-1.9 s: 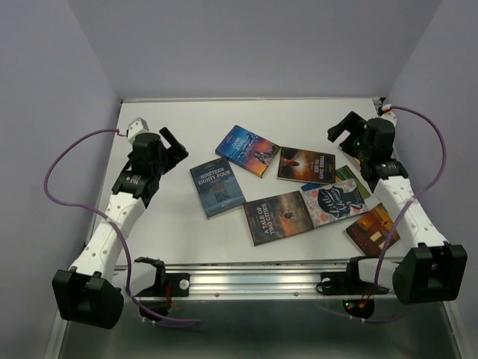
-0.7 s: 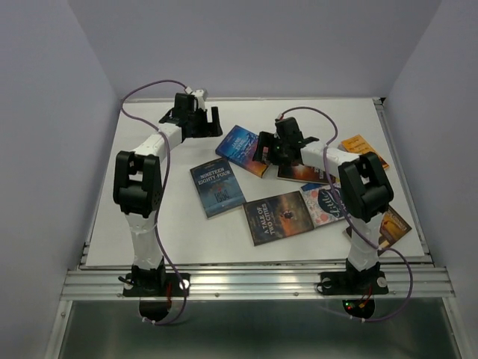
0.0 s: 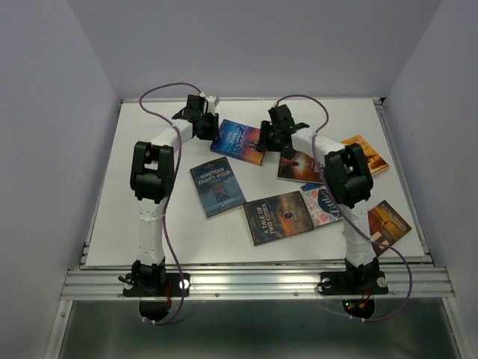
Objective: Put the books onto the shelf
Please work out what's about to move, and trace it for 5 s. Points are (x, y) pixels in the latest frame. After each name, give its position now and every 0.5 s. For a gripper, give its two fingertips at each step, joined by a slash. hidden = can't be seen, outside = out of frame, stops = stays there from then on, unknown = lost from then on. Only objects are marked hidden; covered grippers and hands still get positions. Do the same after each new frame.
dark blue Nineteen Eighty-Four book: (218, 187) (218, 187) (218, 187) (218, 187) (218, 187) (217, 187) (216, 188) (216, 188) (217, 187) (218, 183) (225, 178)
robot's left gripper: (216, 139)/(221, 140) (213, 139)/(218, 138) (212, 144)/(217, 143) (190, 130)/(208, 126) (178, 173)/(198, 161) (187, 193)/(205, 182) (194, 195)/(210, 184) (194, 194)/(210, 183) (194, 194)/(210, 183) (194, 194)/(209, 181) (197, 190)/(212, 178)
robot's right gripper: (257, 147)/(267, 149) (252, 139)/(268, 141) (254, 137)/(266, 138) (254, 139)/(275, 140) (227, 168)/(247, 163) (220, 182)/(237, 179) (215, 183)/(229, 182) (216, 187)/(232, 190) (226, 192)/(229, 193) (224, 187)/(224, 187) (229, 178)/(229, 178)

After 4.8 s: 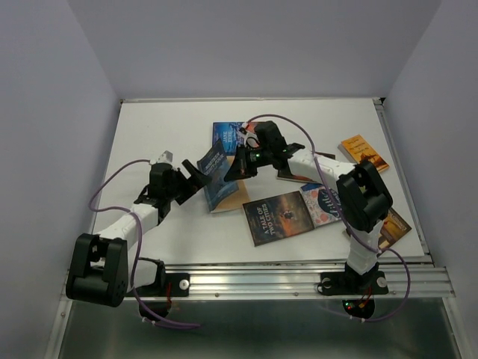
dark blue Nineteen Eighty-Four book: (222, 179) (229, 178) (236, 176) (237, 167) (228, 144) (226, 130) (231, 129) (237, 128) (240, 131) (245, 137) (245, 141)
robot's left gripper: (195, 190)/(210, 178) (201, 187)/(215, 177) (222, 187)/(228, 184) (227, 183)/(228, 182) (216, 165)/(217, 164) (212, 115)/(214, 114) (222, 126)/(224, 124) (233, 136)/(235, 133) (239, 144)/(239, 141) (244, 157)/(245, 145) (237, 149)/(244, 127)
robot's right gripper: (225, 179)/(225, 179) (234, 175)/(234, 175) (243, 177)/(243, 177) (250, 174)/(254, 177) (261, 160)/(279, 168) (285, 144)/(306, 153) (291, 142)/(312, 152) (292, 149)/(312, 159) (289, 155)/(310, 165) (288, 159)/(309, 168) (286, 156)/(307, 162)

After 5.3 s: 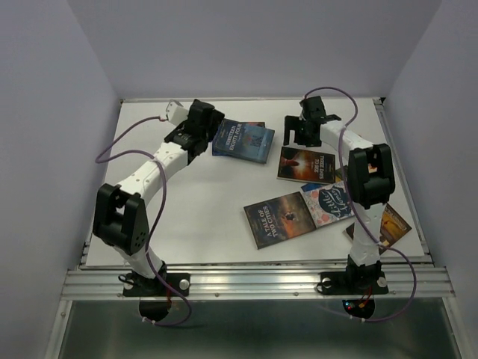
robot's left gripper: (207, 137)/(219, 116) (194, 154)/(211, 137) (202, 153)/(219, 139) (209, 156)/(227, 144) (226, 159)/(244, 150) (233, 151)/(250, 142) (236, 153)/(254, 145) (246, 157)/(265, 155) (263, 159)/(282, 161) (271, 165)/(284, 167) (279, 166)/(279, 167)
robot's right gripper: (285, 144)/(307, 146) (273, 142)/(293, 140) (267, 134)/(287, 134) (267, 130)/(286, 131) (282, 122)/(304, 128) (288, 128)/(310, 133) (295, 131)/(318, 137) (326, 157)/(347, 168) (319, 156)/(337, 164) (318, 158)/(334, 167) (323, 159)/(332, 166)

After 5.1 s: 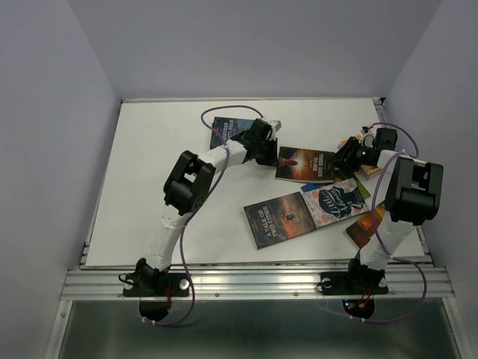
dark brown Three Days to See book: (305, 165) (304, 160) (304, 154) (303, 154) (286, 158) (279, 142) (250, 121) (237, 127) (240, 133) stops
robot's left gripper: (278, 166)/(279, 166) (277, 166)/(278, 166) (269, 151)/(288, 158) (277, 126)/(287, 145) (283, 155)/(284, 157) (279, 149)/(280, 150) (243, 114)/(244, 113) (227, 128)/(228, 127) (234, 142)/(241, 128) (234, 155)/(244, 139) (221, 150)/(238, 136)
robot's right gripper: (326, 159)/(331, 164) (325, 157)/(325, 157) (326, 140)/(326, 140) (320, 144)/(320, 143) (306, 148)/(306, 147) (311, 128)/(329, 125) (327, 118)/(350, 125) (324, 121)/(346, 129) (322, 123)/(343, 132) (315, 131)/(337, 137) (274, 162)/(294, 152)

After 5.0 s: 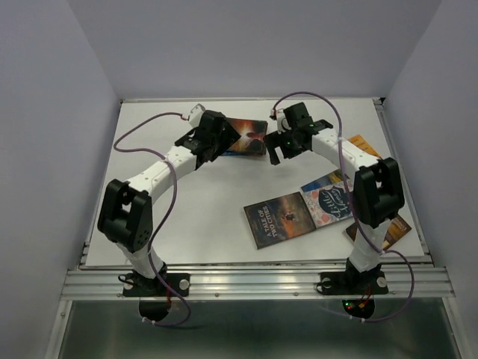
dark A Tale of Two Cities book: (280, 220) (280, 220) (280, 220) (280, 220) (280, 220) (275, 210) (266, 184) (266, 184) (266, 184) stops
robot's left gripper: (221, 150)/(238, 136) (197, 155)/(219, 145) (196, 156)/(219, 147) (210, 185)/(231, 179) (210, 187)/(232, 182) (203, 187)/(225, 182) (193, 194)/(215, 186) (213, 199)/(232, 190) (239, 201)/(257, 192) (249, 197)/(265, 187) (245, 195)/(260, 184)
robot's right gripper: (274, 162)/(294, 152) (263, 155)/(283, 147) (264, 150)/(285, 142) (280, 176)/(303, 173) (274, 247)/(297, 240) (247, 242)/(269, 231) (223, 203)/(242, 191) (270, 164)/(292, 159) (279, 172)/(295, 169) (279, 183)/(287, 182) (277, 189)/(283, 189)

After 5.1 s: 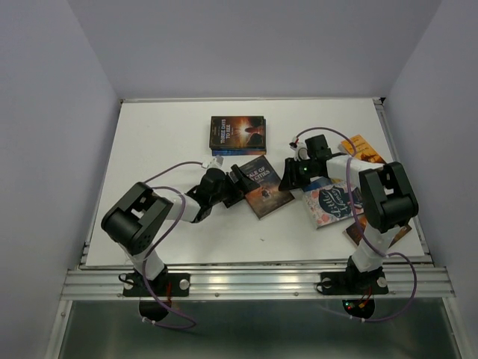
dark A Tale of Two Cities book: (262, 186) (263, 186) (273, 178) (273, 177) (269, 174) (256, 148) (244, 122) (239, 114) (245, 127) (246, 132) (246, 132)
robot's left gripper: (245, 195)/(260, 184) (246, 191)/(260, 183) (262, 176)/(274, 170) (275, 177)/(290, 175) (277, 178)/(280, 178) (264, 169)/(269, 169) (232, 126)/(236, 124) (234, 113)/(237, 109) (239, 145)/(250, 126) (222, 143)/(237, 124) (187, 159)/(205, 143)
robot's right gripper: (277, 190)/(283, 190) (278, 190)/(284, 191) (275, 195)/(280, 196) (271, 204)/(275, 205) (272, 204)/(276, 205) (270, 192)/(285, 194) (289, 148)/(313, 153) (289, 153)/(313, 158) (283, 162)/(306, 165) (282, 155)/(305, 157) (279, 142)/(301, 141)

